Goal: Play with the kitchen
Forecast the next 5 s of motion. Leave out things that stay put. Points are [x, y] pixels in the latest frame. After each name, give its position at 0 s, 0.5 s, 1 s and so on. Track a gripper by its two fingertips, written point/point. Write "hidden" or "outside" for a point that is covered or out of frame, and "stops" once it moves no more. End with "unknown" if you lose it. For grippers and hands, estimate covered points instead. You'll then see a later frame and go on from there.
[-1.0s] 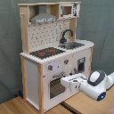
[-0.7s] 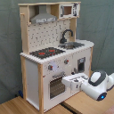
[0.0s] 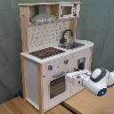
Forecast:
gripper: [67, 71]/[75, 69] [67, 67]/[75, 65] [67, 64]/[75, 62] [68, 63]/[75, 60] [68, 62]/[75, 60] [69, 62]/[76, 60] [69, 61]/[75, 59] [67, 61]/[73, 59] [65, 62]/[71, 60] [63, 63]/[69, 60] [66, 61]/[66, 61]

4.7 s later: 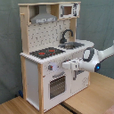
gripper: [63, 63]/[68, 60] [66, 61]/[66, 61] [66, 61]/[66, 61] [66, 61]/[66, 61] [66, 61]/[66, 61] [66, 61]/[66, 61] [66, 61]/[66, 61] [66, 61]/[66, 61] [66, 61]/[66, 61] [65, 59]/[66, 64] [64, 60]/[67, 66]

